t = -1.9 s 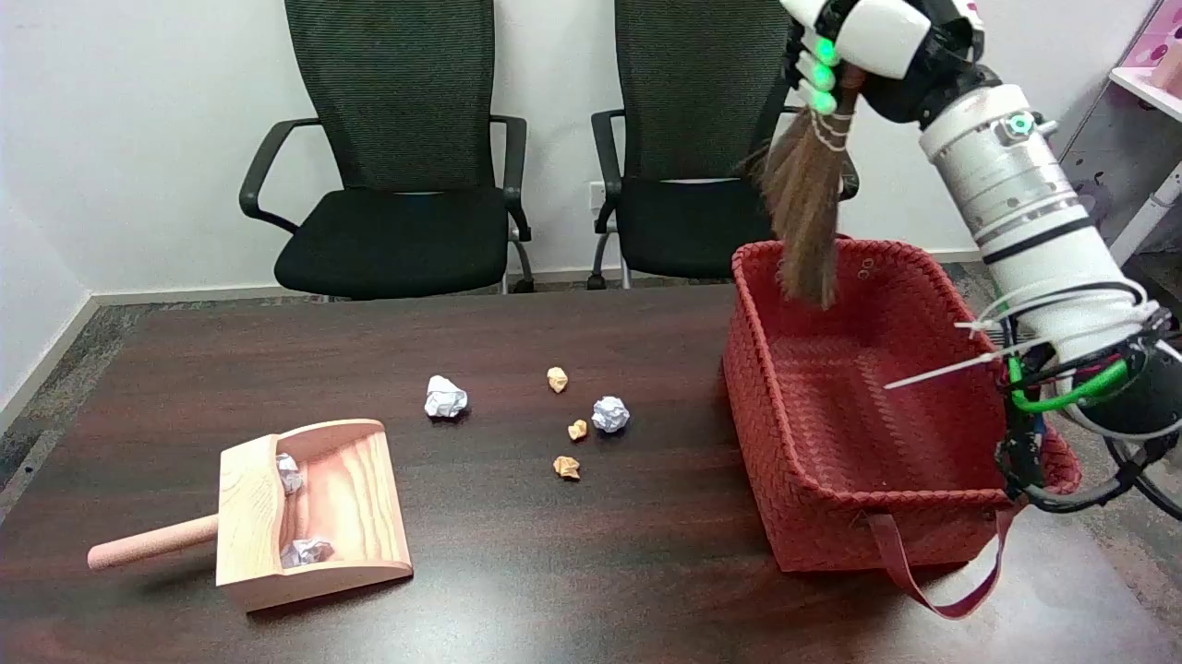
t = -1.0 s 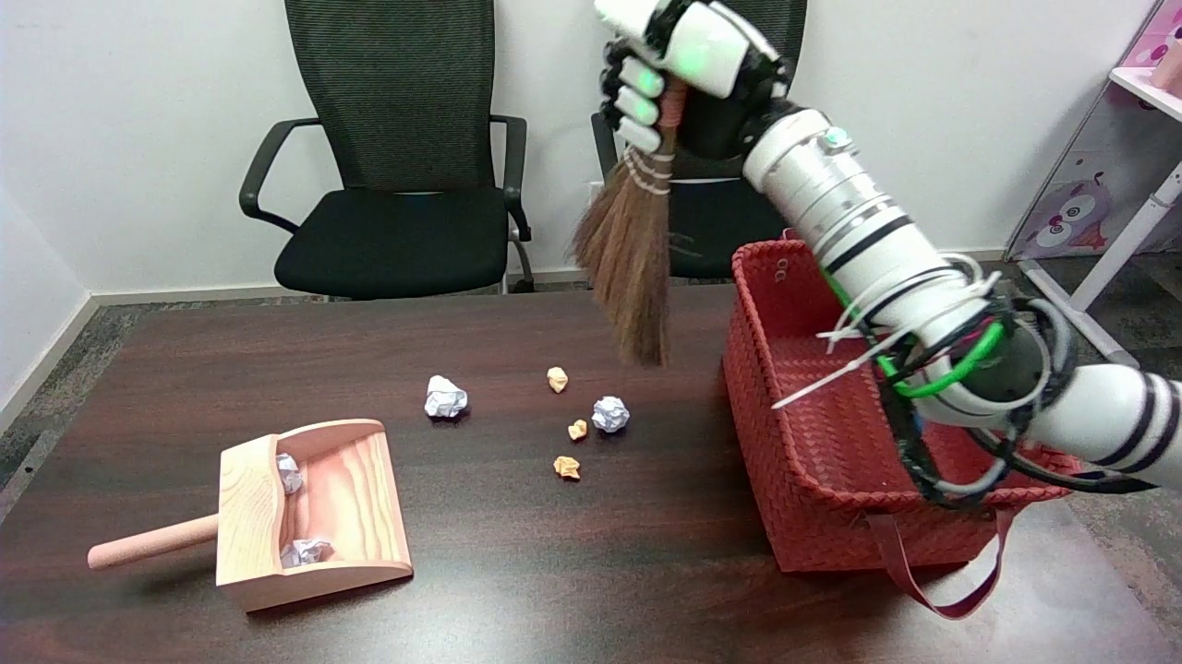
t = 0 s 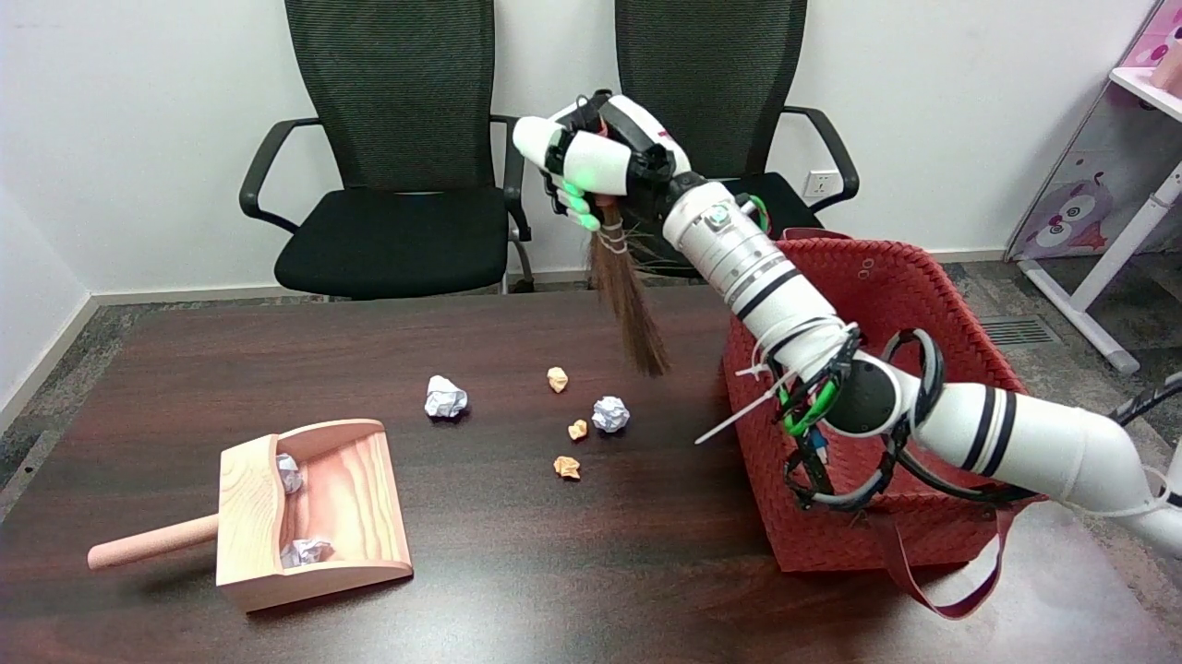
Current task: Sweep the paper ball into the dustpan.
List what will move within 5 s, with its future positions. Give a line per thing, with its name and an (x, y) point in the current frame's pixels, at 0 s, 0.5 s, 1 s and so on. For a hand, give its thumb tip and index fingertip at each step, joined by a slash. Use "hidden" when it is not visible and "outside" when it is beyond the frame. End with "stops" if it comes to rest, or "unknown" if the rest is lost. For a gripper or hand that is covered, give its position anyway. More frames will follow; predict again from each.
straw hand broom: (621, 258) (640, 300) (633, 345) (594, 383) (559, 391) (535, 376) (525, 339) (597, 276) (698, 210) (748, 172) (729, 219)
red woven basket: (885, 402) (885, 402) (885, 402) (848, 386) (825, 380) (827, 388) stops
white paper ball: (609, 415) (609, 415) (609, 415) hidden hidden (534, 441) (514, 450) stops
small orange paper ball: (556, 378) (556, 378) (556, 378) (556, 378) (538, 384) (510, 395) (484, 406) stops
small orange paper ball: (578, 430) (578, 430) (578, 430) (576, 430) (551, 430) (519, 430) (510, 433) stops
small orange paper ball: (567, 467) (567, 467) (567, 467) (567, 467) (562, 469) (554, 473) (543, 478) stops
five-fingered robot hand: (615, 186)/(578, 190) (608, 251)/(587, 255) (578, 309)/(564, 308) (529, 348)/(517, 342) (501, 345)/(484, 344) (504, 311)/(476, 315) (567, 236)/(521, 222) (698, 164)/(635, 138) (836, 104)/(773, 66) (901, 70)/(838, 28) (874, 115)/(808, 79)

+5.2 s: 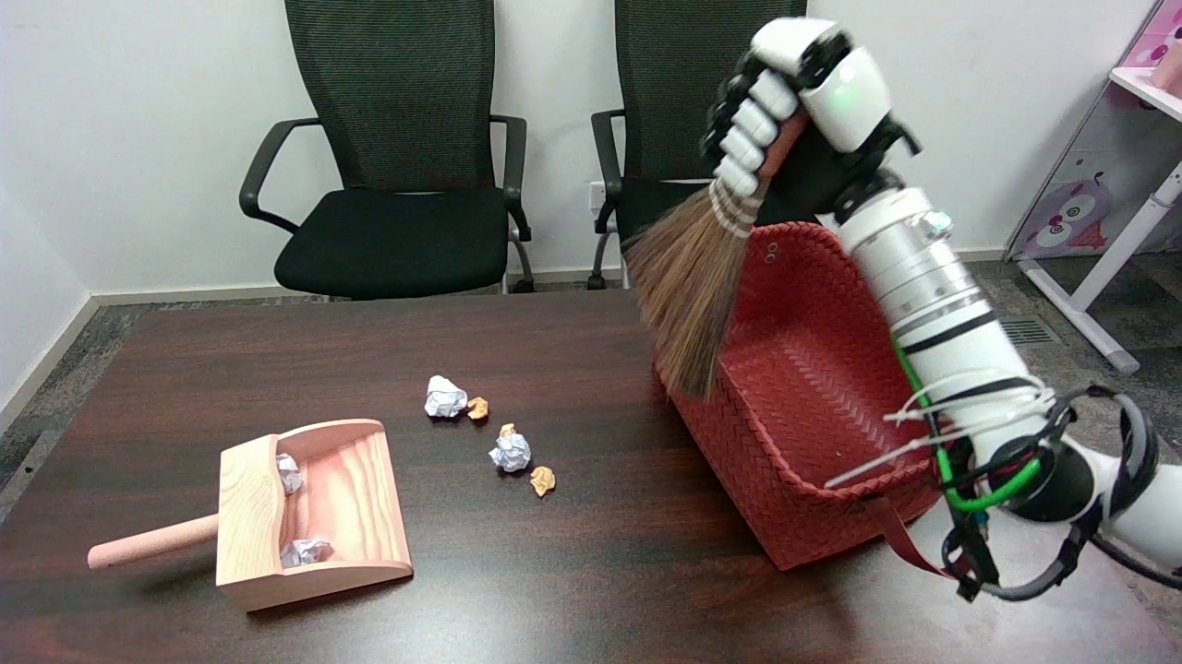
straw hand broom: (717, 245) (652, 321) (571, 358) (549, 347) (549, 339) (515, 373) (480, 408) (475, 443) (454, 457) (431, 421) (413, 385)
white paper ball: (510, 452) (510, 452) (510, 452) (510, 452) (510, 452) (510, 452) (510, 452) (495, 478) (462, 498) (441, 499) (424, 500)
small orange paper ball: (541, 480) (541, 480) (541, 480) (541, 480) (541, 480) (541, 480) (541, 480) (523, 515) (478, 544) (466, 545) (456, 546)
five-fingered robot hand: (855, 140)/(789, 107) (733, 223)/(669, 201) (613, 266)/(556, 251) (552, 258)/(510, 264) (500, 277)/(478, 286) (453, 332)/(444, 332) (421, 380)/(417, 374) (408, 395)/(395, 393) (412, 378)/(382, 397) (454, 332)/(410, 324) (484, 290)/(428, 264)

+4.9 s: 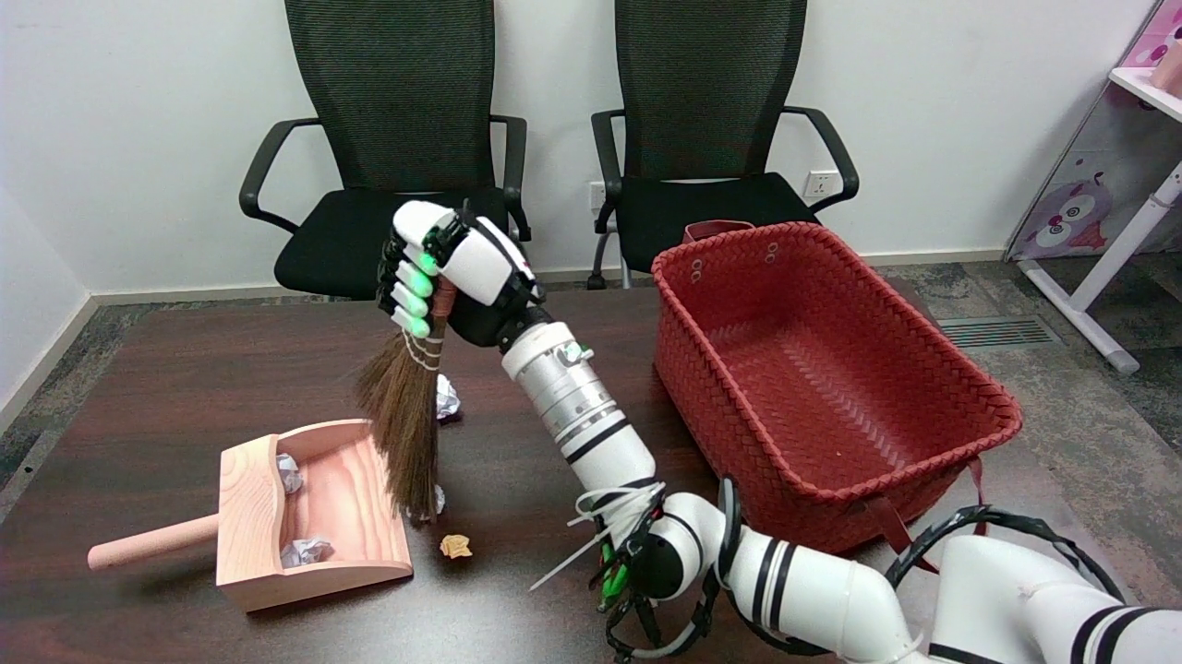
straw hand broom: (412, 391) (420, 356) (433, 313) (437, 295) (434, 330) (423, 374) (399, 432) (352, 437) (296, 378) (330, 329) (425, 287)
white paper ball: (440, 397) (440, 397) (440, 397) (440, 397) (440, 397) (426, 412) (394, 451) (352, 492) (333, 499) (324, 502) (322, 502)
white paper ball: (425, 500) (423, 500) (423, 500) (423, 500) (423, 500) (420, 502) (411, 508) (384, 526) (360, 536) (351, 540) (351, 540)
small orange paper ball: hidden (401, 448) (401, 448) (401, 448) (401, 448) (396, 457) (385, 480) (363, 515) (342, 527) stops
small orange paper ball: hidden (401, 481) (401, 481) (401, 481) (401, 481) (397, 486) (386, 496) (357, 528) (328, 542) (316, 548) (316, 548)
small orange paper ball: (456, 546) (456, 546) (456, 546) (456, 546) (456, 546) (453, 550) (445, 560) (410, 598) (405, 604) stops
five-fingered robot hand: (488, 295)/(432, 266) (463, 269)/(406, 258) (418, 240)/(374, 257) (388, 253)/(368, 268) (372, 308)/(360, 315) (358, 344)/(344, 352) (348, 350)/(317, 375) (358, 306)/(311, 329) (395, 228)/(336, 215) (449, 185)/(385, 160) (513, 165)/(451, 143)

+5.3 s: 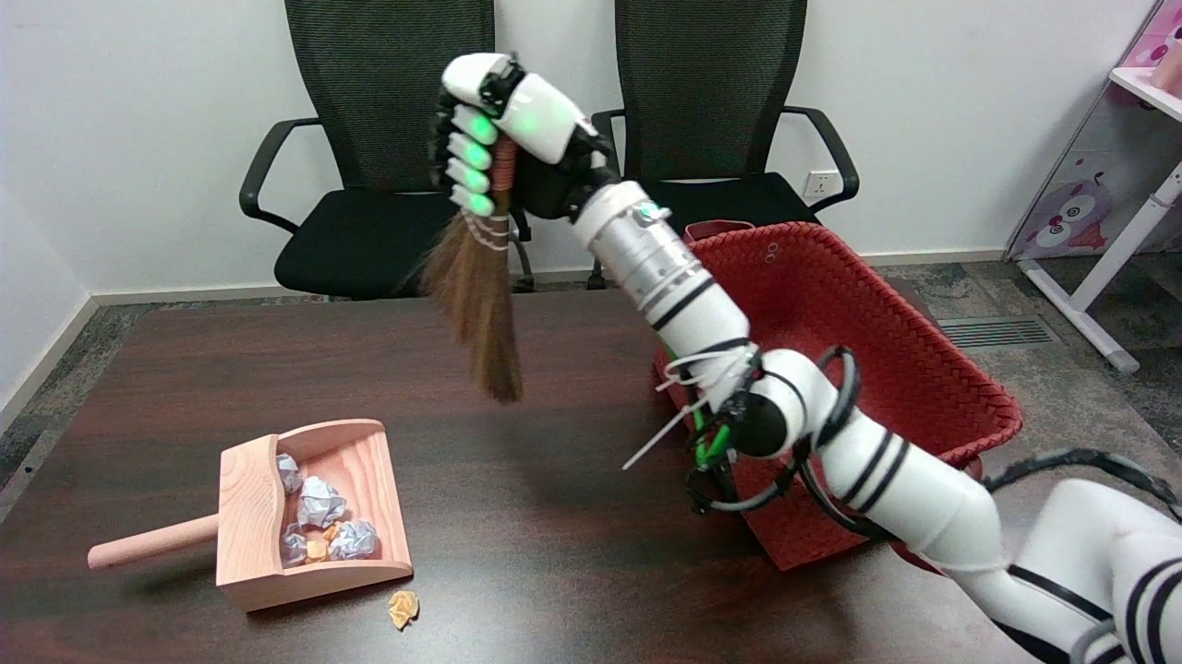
straw hand broom: (482, 262) (598, 253) (652, 254) (665, 262) (678, 270) (683, 264) (657, 284) (624, 336) (583, 373) (543, 379) (511, 382)
small orange paper ball: (403, 607) (403, 607) (424, 575) (460, 522) (496, 469) (511, 449) stops
five-fingered robot hand: (552, 153)/(491, 133) (667, 158)/(609, 131) (723, 165)/(668, 136) (739, 172)/(689, 146) (756, 180)/(710, 155) (764, 174)/(717, 148) (734, 190)/(682, 167) (659, 253)/(608, 249) (568, 315)/(533, 322) (498, 342)/(480, 344) (448, 354)/(440, 349)

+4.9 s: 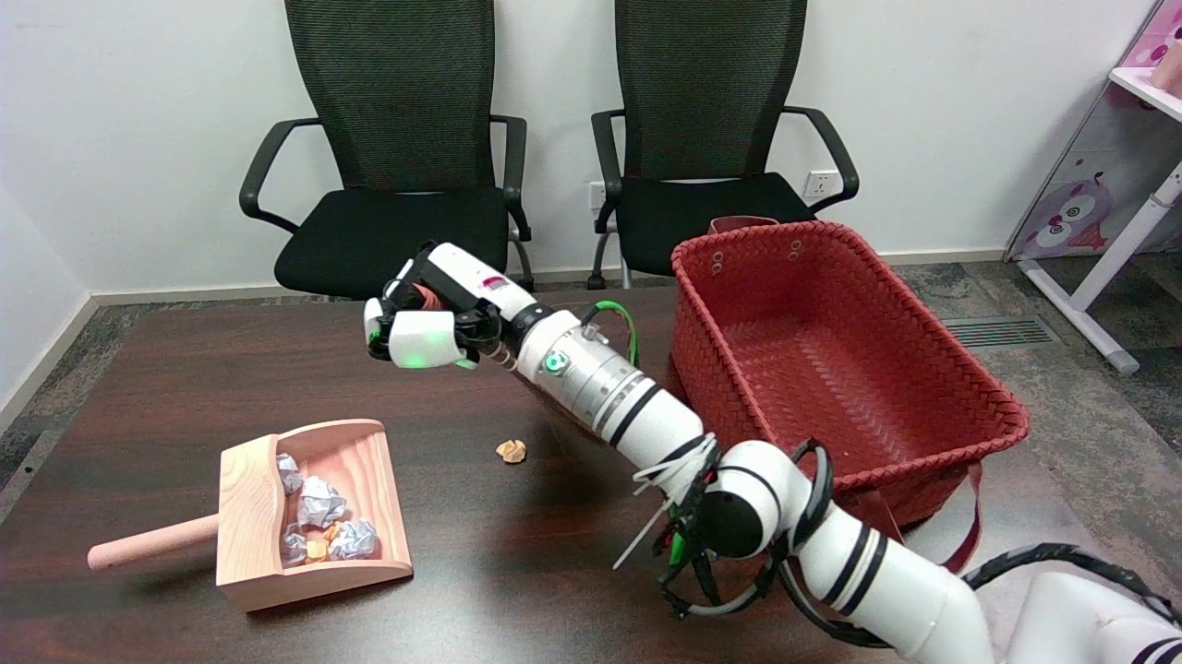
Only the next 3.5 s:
straw hand broom: (515, 376) (495, 404) (475, 432) (433, 455) (368, 449) (371, 416) (423, 379) (474, 341)
small orange paper ball: (512, 450) hidden hidden hidden hidden hidden hidden (380, 535)
five-fingered robot hand: (452, 352)/(445, 345) (432, 362)/(421, 363) (412, 371)/(396, 382) (402, 363)/(368, 377) (409, 333)/(359, 324) (441, 301)/(386, 277) (486, 274)/(430, 249) (531, 247)/(474, 221)

